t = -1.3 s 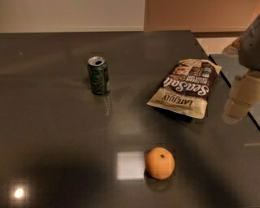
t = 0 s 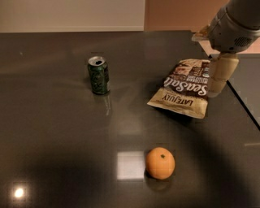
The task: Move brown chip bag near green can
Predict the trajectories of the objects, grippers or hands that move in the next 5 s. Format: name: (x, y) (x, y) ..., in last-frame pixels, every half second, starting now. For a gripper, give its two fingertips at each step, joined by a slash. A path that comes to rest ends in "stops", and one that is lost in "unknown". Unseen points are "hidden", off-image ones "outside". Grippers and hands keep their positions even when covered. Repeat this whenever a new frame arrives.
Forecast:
brown chip bag: (187, 88) (187, 88) (187, 88) (187, 88) (185, 87) (182, 85) (182, 80) (173, 81) (163, 82) (153, 83) (145, 83)
robot gripper: (193, 39)/(211, 95) (188, 47)/(213, 96) (183, 55)/(215, 98) (180, 59)/(214, 100) (182, 67)/(207, 96) (185, 74)/(198, 88) (187, 74)/(191, 80) (176, 72)/(181, 77) (165, 72)/(170, 77) (155, 72)/(160, 77) (146, 71)/(151, 77)

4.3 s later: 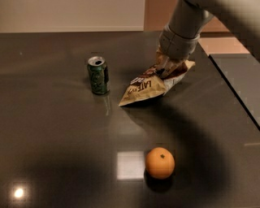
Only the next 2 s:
brown chip bag: (156, 83) (148, 83) (140, 83) (136, 83) (134, 84)
robot gripper: (158, 72)/(162, 78) (149, 71)/(154, 77) (140, 71)/(145, 76) (134, 69)/(142, 76) (128, 65)/(147, 77)

